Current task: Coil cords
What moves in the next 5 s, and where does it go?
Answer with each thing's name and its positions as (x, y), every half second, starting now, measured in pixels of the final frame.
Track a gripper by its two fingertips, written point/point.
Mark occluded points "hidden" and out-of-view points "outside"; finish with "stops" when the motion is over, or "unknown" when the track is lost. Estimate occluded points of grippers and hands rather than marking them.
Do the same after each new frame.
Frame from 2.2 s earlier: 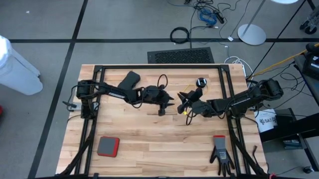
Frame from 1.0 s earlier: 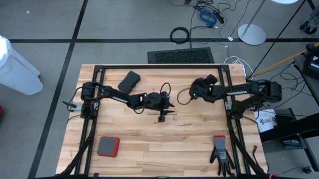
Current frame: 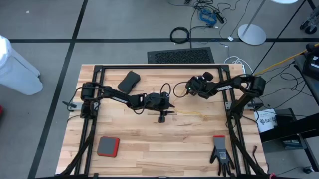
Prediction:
black wire spool: hidden hidden (193, 88) (191, 91) (188, 93) (187, 95) (185, 97) (185, 97) (187, 94) (189, 90) (189, 85)
thin yellow cord: (190, 103) (190, 103) (186, 102) (187, 101) (189, 100) (190, 101) (189, 101) (189, 101) (187, 100) (185, 99) (183, 98)
robot's left gripper: (175, 107)/(174, 112) (174, 106)/(174, 111) (178, 102)/(178, 107) (182, 102)/(182, 107) (181, 98)/(182, 103) (181, 96)/(182, 102) (181, 92)/(182, 97) (181, 94)/(182, 95) (179, 91)/(179, 91) (178, 91)/(178, 91) (181, 93)/(181, 93)
robot's right gripper: (198, 81)/(199, 80) (195, 83)/(195, 83) (194, 87)/(195, 86) (193, 85)/(193, 85) (191, 88)/(191, 88) (191, 90)/(191, 90) (189, 92)/(189, 92) (189, 93)/(189, 93) (190, 92)/(190, 92) (196, 86)/(196, 86) (193, 81)/(193, 81)

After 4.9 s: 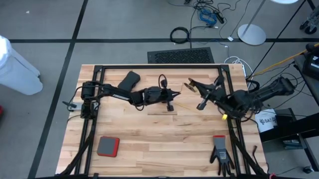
black wire spool: (190, 87) (186, 79) (182, 77) (182, 79) (185, 83) (187, 87) (190, 92) (194, 98) (197, 100) (197, 100) (192, 97)
robot's left gripper: (180, 93)/(180, 93) (183, 98)/(183, 98) (185, 104)/(185, 104) (185, 106)/(185, 106) (183, 105)/(183, 105) (182, 101)/(182, 101) (180, 95)/(180, 95) (177, 90)/(177, 90) (176, 87)/(176, 87) (177, 87)/(177, 87) (181, 91)/(181, 91)
robot's right gripper: (195, 82)/(195, 82) (190, 75)/(190, 75) (186, 72)/(186, 72) (184, 73)/(184, 73) (184, 80)/(184, 80) (189, 83)/(189, 83) (189, 88)/(189, 88) (193, 94)/(193, 94) (199, 95)/(199, 95) (198, 96)/(198, 96) (195, 92)/(195, 92)

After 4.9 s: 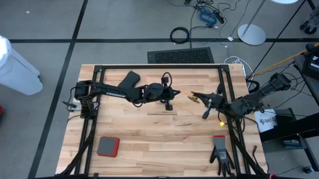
black wire spool: (194, 98) (184, 90) (182, 87) (183, 91) (186, 94) (188, 95) (188, 94) (190, 91) stops
thin yellow cord: (185, 97) (184, 95) (183, 94) (183, 93) (183, 93) (185, 93) (182, 93) stops
robot's left gripper: (180, 91)/(180, 91) (184, 93)/(184, 93) (184, 96)/(184, 96) (183, 94)/(183, 94) (180, 91)/(180, 91) (183, 93)/(183, 93) (183, 93)/(183, 96) (183, 93)/(183, 95) (179, 94)/(180, 96) (179, 95)/(179, 98) (177, 96)/(177, 99)
robot's right gripper: (197, 93)/(197, 93) (185, 83)/(185, 83) (183, 82)/(183, 82) (186, 86)/(186, 86) (187, 91)/(187, 91) (189, 91)/(189, 91) (189, 89)/(189, 89) (193, 84)/(193, 84) stops

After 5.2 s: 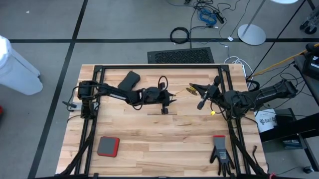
black wire spool: (192, 91) (192, 91) (192, 91) (191, 90) (185, 90) (179, 88) (179, 84) (185, 82) stops
thin yellow cord: (181, 91) (181, 91) (182, 91) (182, 92) (183, 102) (182, 106) (179, 94) (180, 83) stops
robot's left gripper: (176, 95)/(176, 100) (175, 94)/(175, 97) (176, 91)/(176, 94) (177, 93)/(177, 93) (180, 96)/(180, 96) (185, 99)/(185, 99) (185, 103)/(185, 103) (178, 96)/(179, 99) (175, 84)/(176, 87) (177, 84)/(178, 87) (177, 81)/(178, 84)
robot's right gripper: (194, 85)/(194, 85) (194, 85)/(194, 85) (194, 85)/(194, 85) (194, 84)/(194, 84) (189, 84)/(189, 84) (182, 82)/(182, 82) (181, 79)/(181, 79) (188, 76)/(188, 76) stops

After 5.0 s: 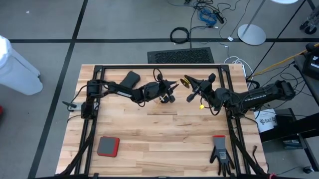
black wire spool: (185, 83) (185, 83) (184, 81) (182, 79) (180, 78) (181, 82) (182, 85) (181, 89) (183, 93) (184, 98) (186, 104)
thin yellow cord: (179, 82) (179, 85) (178, 87) (177, 90) (177, 92) (180, 90) (181, 90) (181, 92) (181, 95) (182, 98) (183, 103)
robot's left gripper: (177, 81)/(178, 84) (182, 86)/(182, 86) (184, 87)/(184, 87) (188, 91)/(188, 91) (187, 96)/(187, 96) (187, 99)/(187, 99) (187, 101)/(187, 101) (186, 99)/(186, 99) (185, 100)/(185, 100) (183, 100)/(183, 100) (181, 102)/(181, 102)
robot's right gripper: (189, 77)/(189, 77) (189, 77)/(189, 77) (184, 77)/(184, 77) (183, 72)/(183, 72) (183, 73)/(183, 73) (184, 76)/(184, 76) (184, 79)/(184, 79) (182, 84)/(182, 84) (182, 89)/(182, 89) (183, 93)/(183, 93) (185, 100)/(185, 100)

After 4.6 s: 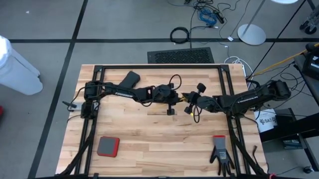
black wire spool: (184, 98) (187, 106) (189, 109) (190, 109) (192, 108) (192, 107) (192, 107) (192, 108) (190, 109) (185, 106) (180, 101)
thin yellow cord: (182, 99) (183, 104) (184, 106) (183, 105) (183, 104) (182, 104) (181, 104) (182, 104) (183, 103) (178, 103) (171, 102)
robot's left gripper: (182, 100)/(182, 100) (181, 103)/(181, 103) (181, 105)/(181, 106) (177, 106)/(177, 108) (175, 104)/(174, 106) (170, 105)/(170, 107) (169, 105)/(168, 107) (171, 103)/(171, 103) (174, 99)/(174, 99) (178, 101)/(178, 101) (175, 96)/(175, 97)
robot's right gripper: (183, 94)/(183, 94) (186, 102)/(186, 102) (187, 105)/(187, 105) (189, 104)/(189, 104) (191, 102)/(191, 102) (191, 102)/(191, 102) (191, 102)/(191, 102) (191, 102)/(191, 102) (190, 104)/(190, 104) (185, 98)/(185, 98) (185, 95)/(185, 95)

